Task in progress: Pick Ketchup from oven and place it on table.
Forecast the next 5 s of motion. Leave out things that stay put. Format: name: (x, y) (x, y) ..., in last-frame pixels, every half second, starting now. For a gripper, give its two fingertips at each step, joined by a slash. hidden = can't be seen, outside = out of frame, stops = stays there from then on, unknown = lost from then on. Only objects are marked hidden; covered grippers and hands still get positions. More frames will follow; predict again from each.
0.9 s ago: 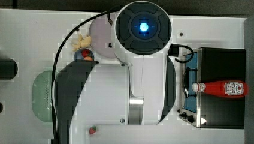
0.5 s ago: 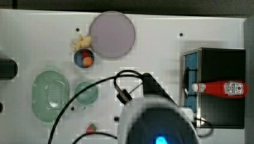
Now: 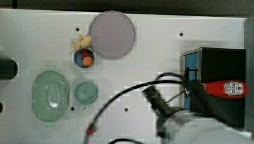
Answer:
red ketchup bottle: (222, 89) (222, 89) (222, 89) (222, 89) (222, 89) (223, 88) (229, 85) (228, 73) (168, 44) hidden hidden
gripper: (171, 126)/(153, 97) (213, 111)/(207, 84) (231, 103)/(229, 79) (229, 101)/(230, 80) (224, 99)/(226, 79) (223, 97)/(224, 81) (227, 94)/(228, 79) (231, 82)/(227, 62) (176, 55)/(163, 35) (125, 73)/(112, 60) (129, 86)/(121, 76)

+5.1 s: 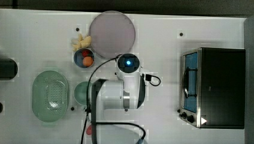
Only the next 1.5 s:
gripper: (132, 89)/(125, 79) (136, 92)/(127, 79) (134, 86)/(124, 71) (139, 71)/(122, 47)

